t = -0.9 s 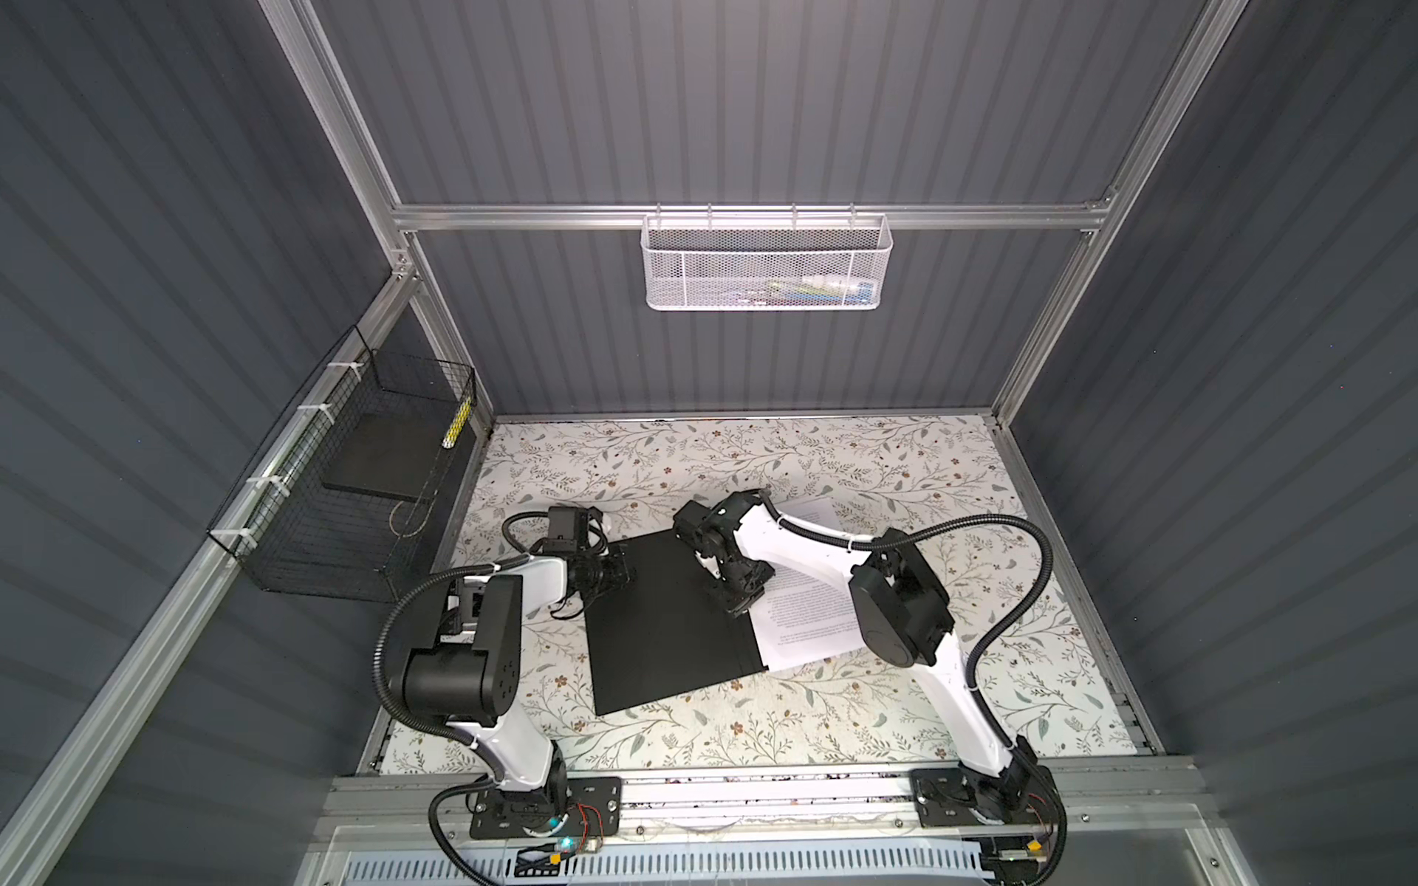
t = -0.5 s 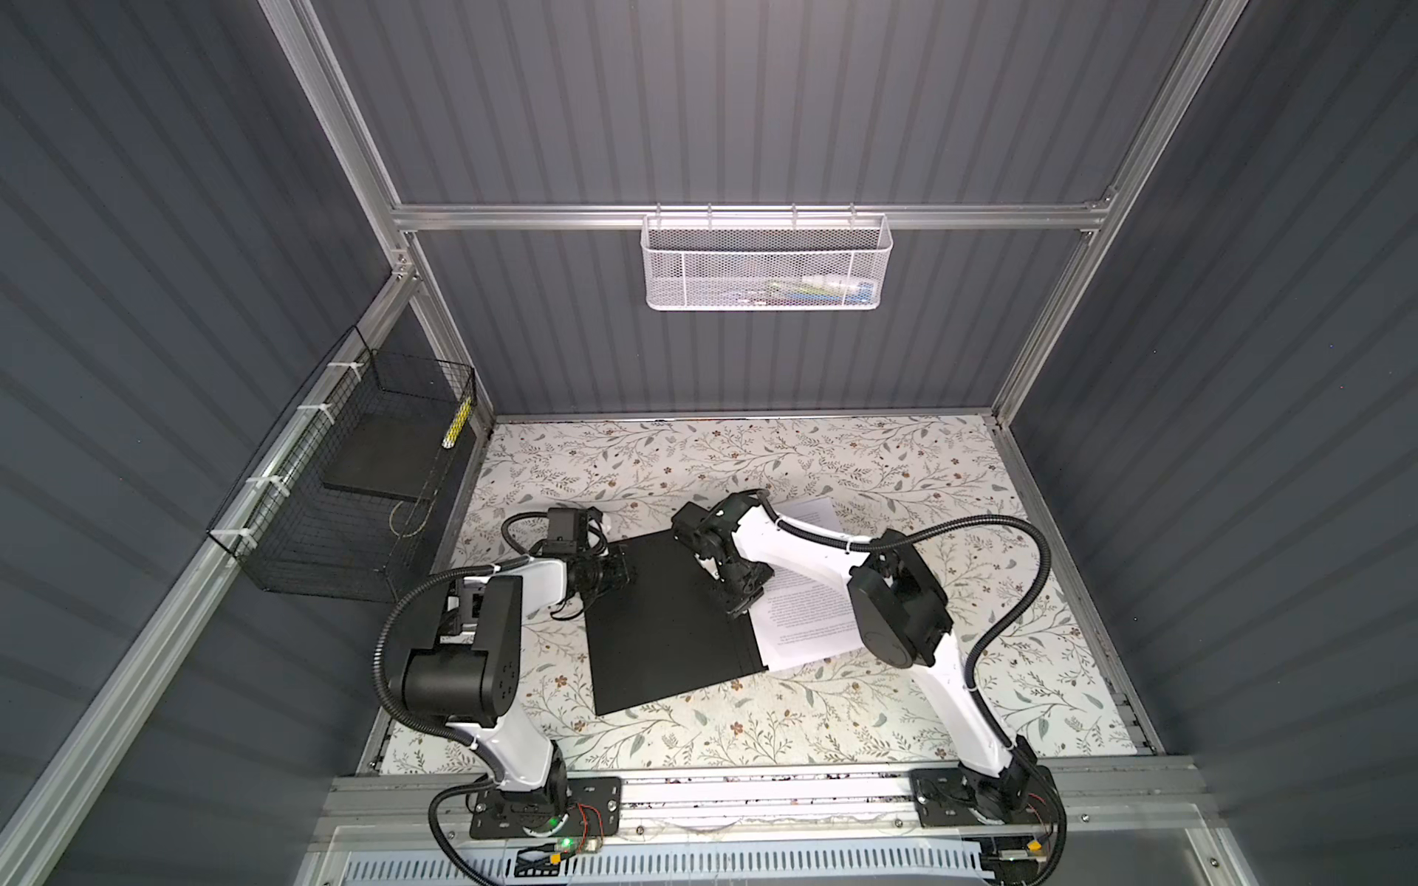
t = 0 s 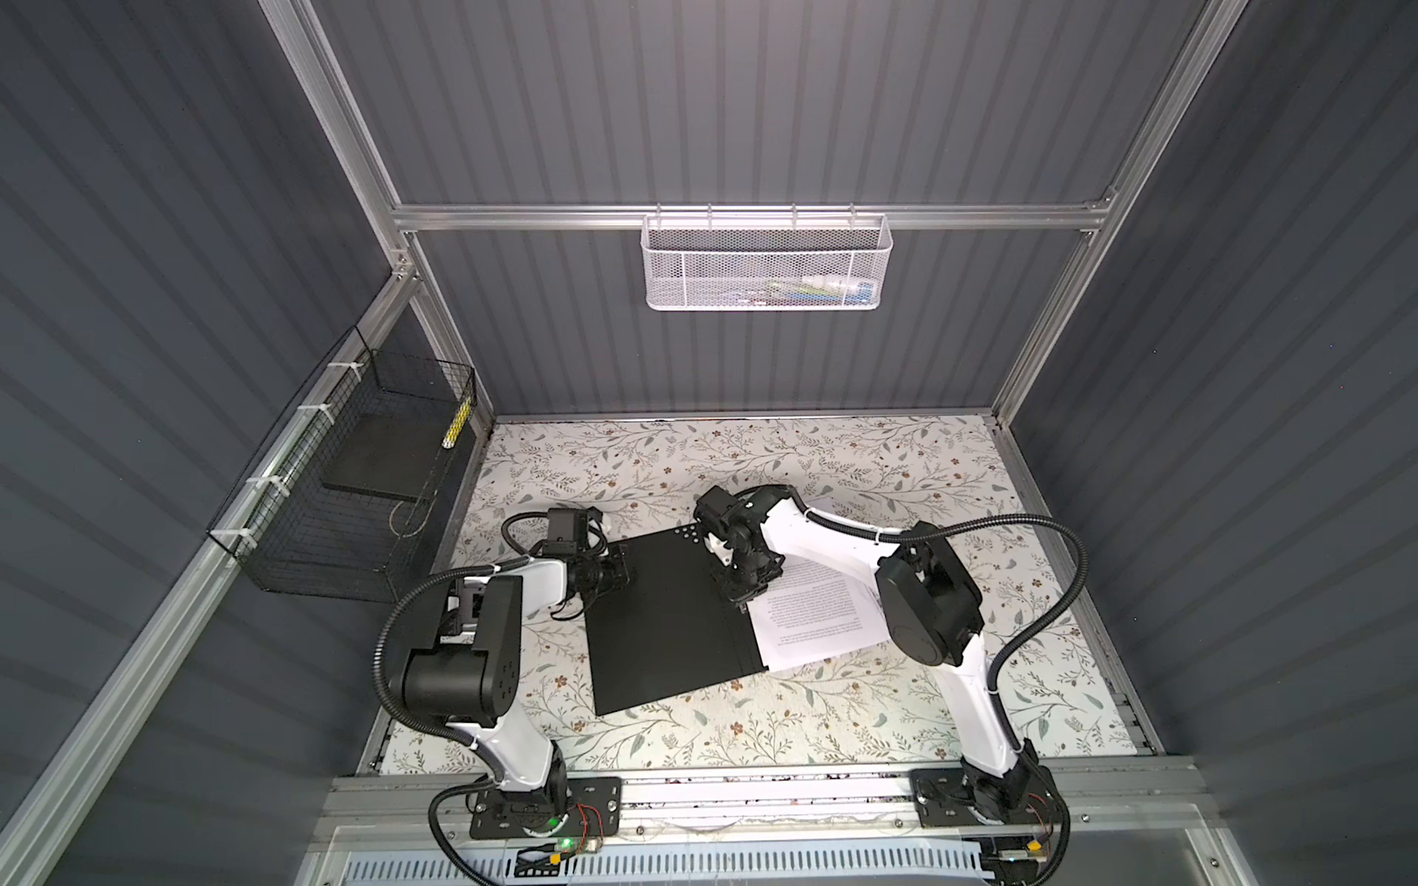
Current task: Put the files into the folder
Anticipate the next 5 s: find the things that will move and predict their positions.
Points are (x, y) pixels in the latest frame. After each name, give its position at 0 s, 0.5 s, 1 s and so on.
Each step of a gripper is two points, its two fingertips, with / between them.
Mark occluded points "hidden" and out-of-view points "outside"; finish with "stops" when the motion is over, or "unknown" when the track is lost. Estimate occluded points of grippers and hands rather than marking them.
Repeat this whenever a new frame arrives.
blue folder with black lining: (733, 598) (733, 598) (733, 598) (733, 598) (732, 601) (731, 605) (743, 586) (758, 560) (758, 551) (751, 577) (759, 594)
white printed paper sheets: (804, 583) (804, 583) (804, 583) (804, 583) (805, 576) (806, 569) (817, 558) (835, 542) (836, 539) (822, 572) (821, 602)
robot's left gripper: (634, 573)/(635, 573) (634, 573)/(635, 573) (633, 573)/(634, 572) (609, 567)/(634, 556) (589, 584)/(620, 569) (580, 592)/(626, 570) (580, 591)/(626, 568) (602, 576)/(640, 554) (633, 567)/(661, 549) (641, 563)/(669, 541) (669, 541)/(700, 523)
robot's right gripper: (739, 600)/(740, 600) (737, 600)/(741, 598) (729, 578)/(742, 573) (728, 597)/(741, 590) (733, 595)/(740, 591) (732, 593)/(738, 589) (738, 581)/(740, 580) (774, 537)/(775, 537) (769, 537)/(770, 537) (753, 579)/(755, 579) (719, 598)/(738, 598)

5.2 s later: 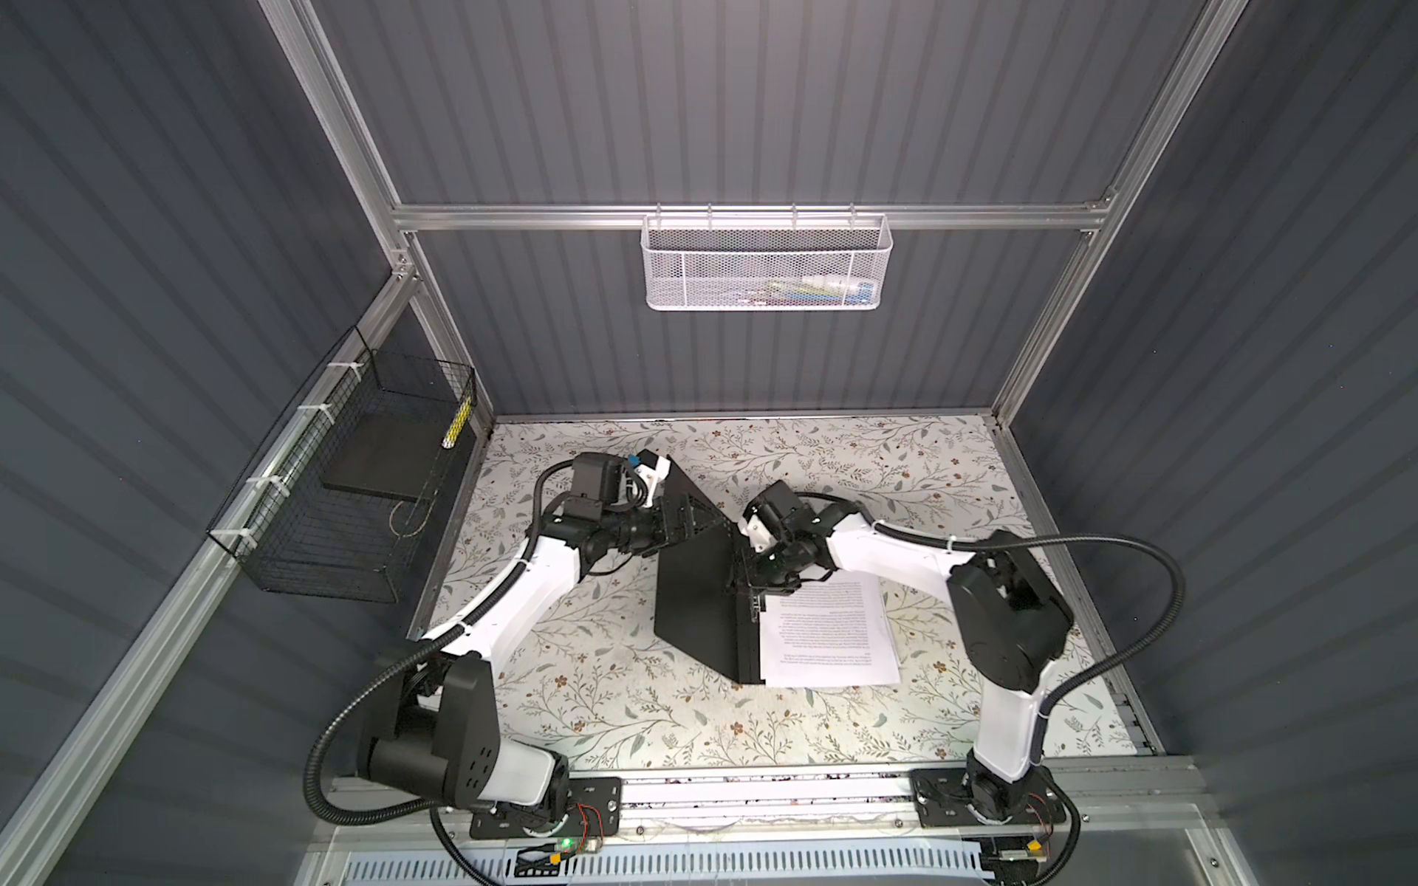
blue folder with black lining: (767, 594) (822, 605) (844, 611) (847, 608) (848, 612) (846, 611) (813, 603) (798, 600) stops
white printed paper sheets: (824, 607) (862, 625) (859, 627) (854, 623) (852, 619) (848, 615) (815, 606) (800, 602) stops
robot's left gripper: (687, 534)/(720, 518) (756, 509)/(800, 502) (823, 519)/(876, 522) (848, 510)/(907, 528) (749, 507)/(803, 517) (722, 563)/(772, 570) (663, 554)/(715, 553) (577, 548)/(630, 533) (546, 552)/(598, 533) (523, 539)/(576, 526) (552, 551)/(603, 547)
robot's right gripper: (725, 589)/(751, 590) (852, 542)/(879, 554) (868, 589)/(892, 608) (882, 542)/(910, 562) (926, 564)/(962, 588) (893, 603)/(926, 629) (835, 576)/(868, 594) (795, 558)/(799, 558) (773, 590)/(779, 590) (939, 527)/(956, 532) (934, 531)/(982, 541)

